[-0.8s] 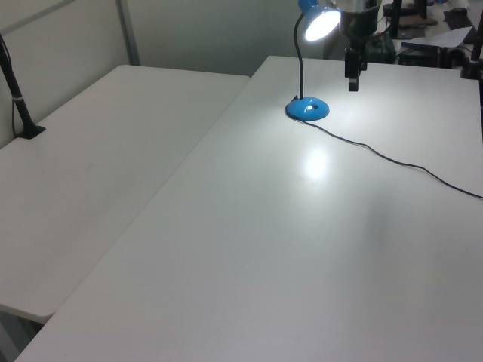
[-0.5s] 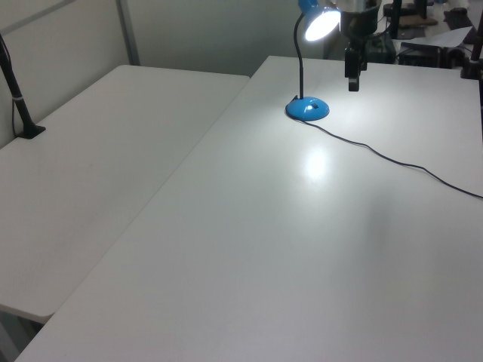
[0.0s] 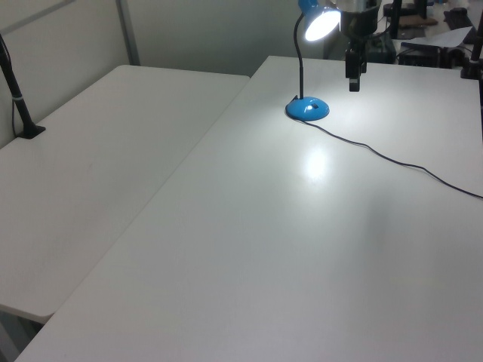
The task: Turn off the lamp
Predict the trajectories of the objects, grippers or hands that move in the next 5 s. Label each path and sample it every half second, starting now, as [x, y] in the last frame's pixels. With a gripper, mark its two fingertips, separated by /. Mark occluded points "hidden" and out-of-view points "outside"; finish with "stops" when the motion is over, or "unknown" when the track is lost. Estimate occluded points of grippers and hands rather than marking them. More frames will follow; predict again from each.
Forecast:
gripper: [361, 72]/[355, 90] [358, 84]/[358, 86] [358, 80]/[358, 80] [345, 67]/[345, 68] [335, 80]/[334, 80] [328, 92]/[327, 92] [324, 98]/[323, 98] [321, 102]/[321, 102] [320, 104]/[320, 104] stops

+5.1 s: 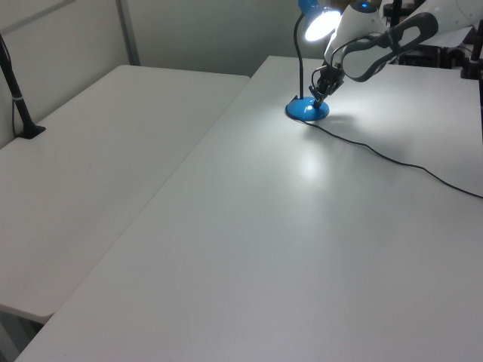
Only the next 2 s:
gripper: [317, 105]/[317, 105] [318, 106]/[318, 106] [324, 116]/[324, 117] [320, 112]/[320, 112] [340, 94]/[339, 97]

